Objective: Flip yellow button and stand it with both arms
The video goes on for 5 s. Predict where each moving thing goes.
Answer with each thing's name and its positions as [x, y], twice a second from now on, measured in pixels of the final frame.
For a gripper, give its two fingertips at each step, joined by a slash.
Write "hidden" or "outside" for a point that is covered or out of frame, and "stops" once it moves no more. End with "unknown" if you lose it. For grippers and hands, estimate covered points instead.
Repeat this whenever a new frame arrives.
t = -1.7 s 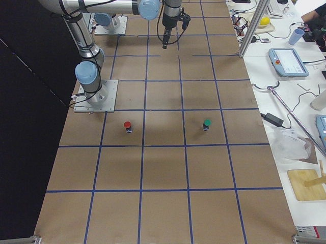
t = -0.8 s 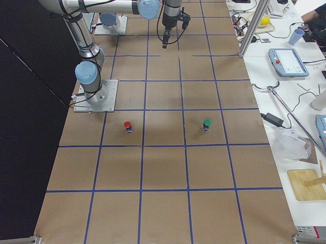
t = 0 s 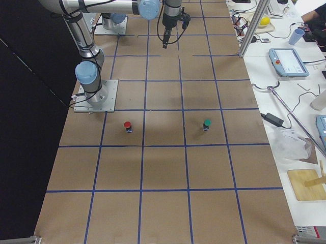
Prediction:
robot's left gripper: outside outside outside/[162, 2] outside/[162, 3] [164, 1]/[162, 3] outside outside [173, 1]/outside outside outside outside
robot's right gripper: [167, 38]/[164, 48] [167, 38]/[164, 48] [167, 38]/[164, 48] [167, 39]/[164, 48] [167, 39]/[164, 48] [167, 39]/[164, 48] [168, 37]/[164, 47] [171, 24]/[162, 33] [176, 12]/[163, 19] [182, 1]/[168, 8] outside

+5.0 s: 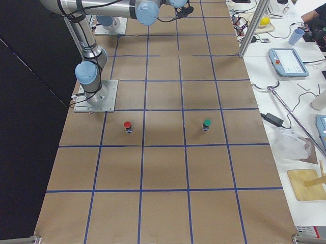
robot's right gripper: outside/[171, 0] outside outside outside outside outside outside outside [198, 9]/[191, 13] [192, 34]/[188, 39] [184, 63]/[180, 69]

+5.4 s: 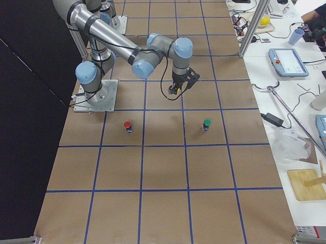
yellow push button: [174, 90] [175, 109] [173, 115] [172, 119] [170, 122] [169, 124] stops
robot's right gripper: [179, 91]/[175, 95] [179, 110]/[174, 114] [180, 122]/[174, 124] [178, 123]/[172, 126] [175, 123]/[170, 125] [174, 124]/[168, 126] [176, 123]/[165, 126] [180, 116]/[167, 120] [182, 97]/[171, 103] [177, 63]/[170, 72] [173, 41]/[168, 51]

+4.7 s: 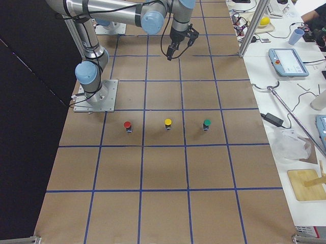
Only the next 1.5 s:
robot's right gripper: [176, 51]/[169, 61] [171, 39]/[167, 49] stops

